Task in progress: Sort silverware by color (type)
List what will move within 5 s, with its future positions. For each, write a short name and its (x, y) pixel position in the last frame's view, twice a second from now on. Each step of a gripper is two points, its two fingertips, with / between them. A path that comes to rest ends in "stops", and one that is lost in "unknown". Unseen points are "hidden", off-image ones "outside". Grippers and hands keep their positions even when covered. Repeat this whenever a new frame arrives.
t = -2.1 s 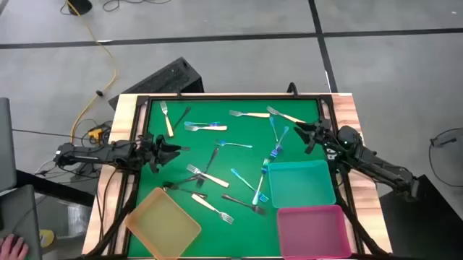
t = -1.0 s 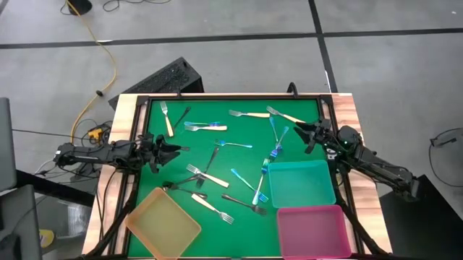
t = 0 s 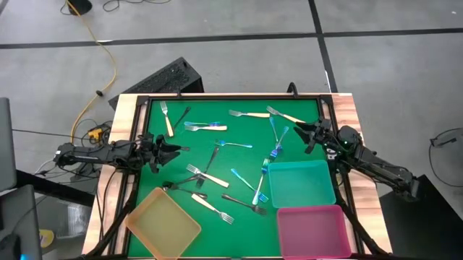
robot's left gripper: (181, 149)/(180, 154) (181, 147)/(180, 152) (180, 146)/(180, 151) (177, 136)/(178, 139) (175, 132)/(176, 134) stops
robot's right gripper: (293, 127)/(295, 123) (293, 127)/(295, 123) (293, 127)/(295, 123) (293, 127)/(295, 123) (293, 126)/(295, 124) (299, 120)/(299, 117) (329, 108)/(327, 103) (353, 89)/(354, 84) (302, 75)/(306, 70) (268, 85)/(272, 78) (231, 111)/(235, 103)

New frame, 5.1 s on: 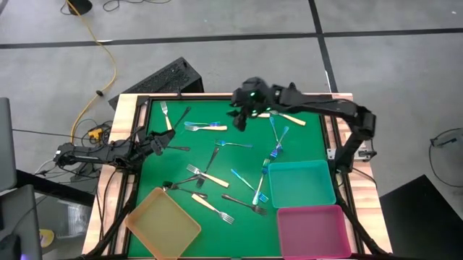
robot's left gripper: (174, 131)/(175, 133) (174, 131)/(175, 133) (174, 131)/(175, 133) (175, 132)/(176, 133) (175, 132)/(176, 134) (175, 132)/(176, 134) (175, 132)/(176, 134) (177, 136)/(176, 138) (182, 123)/(184, 125) (210, 116)/(212, 122) (204, 125)/(206, 132)
robot's right gripper: (225, 114)/(228, 106) (217, 126)/(219, 118) (220, 133)/(221, 126) (225, 133)/(227, 127) (241, 106)/(243, 99) (252, 107)/(255, 97) (248, 113)/(251, 103) (250, 111)/(253, 100) (251, 85)/(256, 73) (268, 79)/(274, 67) (271, 86)/(276, 74)

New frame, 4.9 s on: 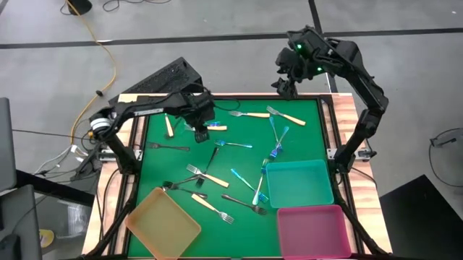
fork with wooden handle: (206, 128) (206, 128) (206, 129) (206, 129) (207, 129) (207, 130) (209, 131) (215, 123) (216, 105) (212, 81) (215, 85)
robot's left gripper: (203, 125)/(205, 132) (203, 126)/(206, 133) (203, 128)/(206, 135) (206, 126)/(208, 133) (205, 127)/(207, 134) (205, 130)/(207, 135) (207, 134)/(207, 134) (215, 124)/(215, 124) (216, 106)/(216, 107) (212, 83)/(212, 84) (215, 88)/(215, 89)
robot's right gripper: (271, 87)/(277, 74) (271, 86)/(277, 74) (271, 86)/(276, 74) (271, 86)/(276, 73) (270, 85)/(276, 73) (269, 84)/(275, 72) (269, 84)/(275, 72) (265, 87)/(269, 74) (254, 87)/(256, 72) (226, 83)/(226, 66) (212, 93)/(211, 75)

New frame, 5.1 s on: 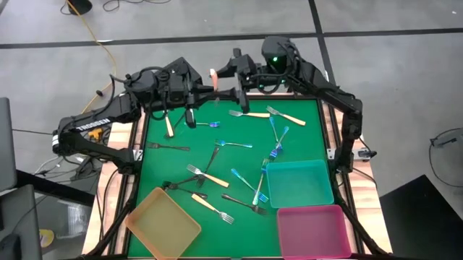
fork with wooden handle: (216, 86) (218, 87) (219, 88) (239, 101) (264, 116) (283, 134) (293, 157) (295, 169) (292, 172) (290, 175) (289, 176)
robot's left gripper: (216, 89)/(216, 90) (220, 91)/(220, 92) (220, 91)/(220, 92) (218, 94)/(220, 102) (213, 103)/(215, 111) (211, 105)/(214, 113) (211, 106)/(213, 114) (210, 106)/(213, 113) (210, 106)/(213, 114) (208, 109)/(211, 117) (202, 119)/(204, 127)
robot's right gripper: (212, 94)/(210, 77) (211, 93)/(211, 85) (211, 92)/(211, 88) (228, 91)/(229, 87) (264, 111)/(265, 108) (284, 144)/(285, 141) (292, 165)/(292, 162) (294, 174)/(294, 171) (291, 176)/(290, 173) (290, 181)/(289, 172) (283, 174)/(284, 165)

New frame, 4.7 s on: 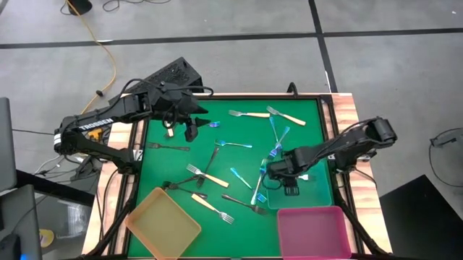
black fork: (169, 147) (169, 147) (169, 147) (169, 147) (169, 147) (169, 148) (174, 145) (181, 139) (191, 117) (198, 106) (202, 110)
robot's left gripper: (207, 113)/(209, 121) (197, 121)/(200, 129) (202, 137)/(204, 144) (185, 141)/(187, 147) (176, 145)/(177, 152) (174, 146)/(174, 152) (174, 149)/(174, 149) (186, 137)/(186, 137) (196, 101)/(196, 101) (198, 103)/(198, 103) (200, 105)/(200, 105)
robot's right gripper: (286, 181)/(286, 172) (282, 168)/(284, 158) (280, 164)/(283, 155) (279, 163)/(282, 154) (276, 162)/(279, 153) (276, 162)/(279, 153) (276, 162)/(279, 153) (262, 154)/(265, 146) (240, 123)/(242, 115) (209, 121)/(210, 112) (200, 121)/(200, 111)

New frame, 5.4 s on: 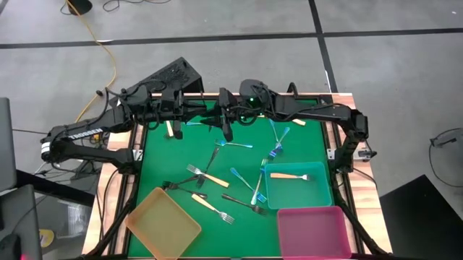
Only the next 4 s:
black fork: (205, 110) (213, 106) (204, 127) (183, 166) (163, 205) (168, 208) (172, 211) stops
robot's left gripper: (205, 107)/(205, 107) (202, 106)/(203, 107) (174, 88)/(178, 91) (152, 80)/(156, 82) (154, 87)/(157, 90) (154, 91)/(157, 95) (154, 92)/(157, 95) stops
robot's right gripper: (200, 120)/(200, 115) (203, 119)/(203, 118) (208, 123)/(208, 123) (184, 174)/(184, 173) (159, 210)/(159, 209) (167, 216)/(167, 216) (171, 217)/(171, 216) (177, 222)/(177, 221) (178, 219)/(178, 217)

